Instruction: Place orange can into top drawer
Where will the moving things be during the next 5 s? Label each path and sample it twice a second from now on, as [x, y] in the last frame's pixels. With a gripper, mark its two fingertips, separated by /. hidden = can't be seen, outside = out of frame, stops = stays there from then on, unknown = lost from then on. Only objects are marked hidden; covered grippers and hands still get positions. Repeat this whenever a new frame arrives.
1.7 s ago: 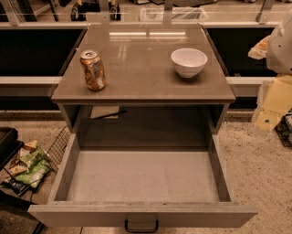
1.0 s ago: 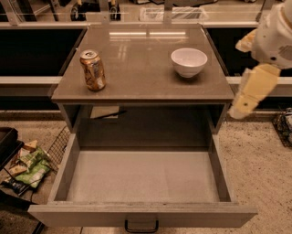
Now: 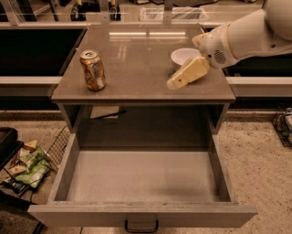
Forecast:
orange can: [93, 70] [93, 70] [93, 70] [93, 70] [93, 70] [93, 70] [92, 71] [94, 72] [103, 74] [113, 76] [126, 89]
robot gripper: [170, 85]/[193, 41] [160, 80]/[189, 38] [142, 79]/[171, 41] [120, 80]/[145, 45] [98, 81]/[120, 50] [88, 81]/[108, 51] [84, 79]/[99, 58] [86, 78]/[97, 62] [96, 81]/[107, 63] [106, 84]/[118, 64] [120, 97]/[130, 76]

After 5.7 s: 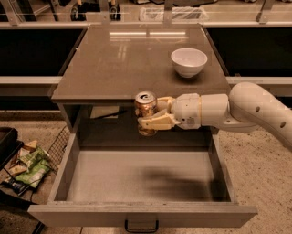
orange can: [146, 113] [130, 129] [114, 144] [106, 155] [104, 162] [104, 162] [103, 162] [102, 167] [102, 172] stops
robot gripper: [139, 122]/[148, 101] [124, 138]/[132, 117] [108, 154]/[116, 132] [101, 165]/[107, 141] [100, 173]/[106, 148] [100, 174]/[105, 148] [99, 174]/[104, 148] [103, 184]/[104, 142] [108, 193]/[104, 137] [116, 178]/[109, 124] [140, 158]/[131, 102]

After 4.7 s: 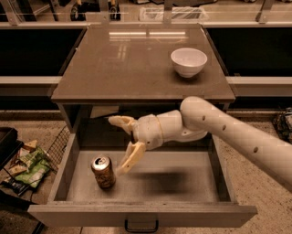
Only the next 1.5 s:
robot gripper: [119, 173]/[110, 120] [150, 150]/[142, 92] [182, 127]/[174, 65] [203, 111]/[195, 47]

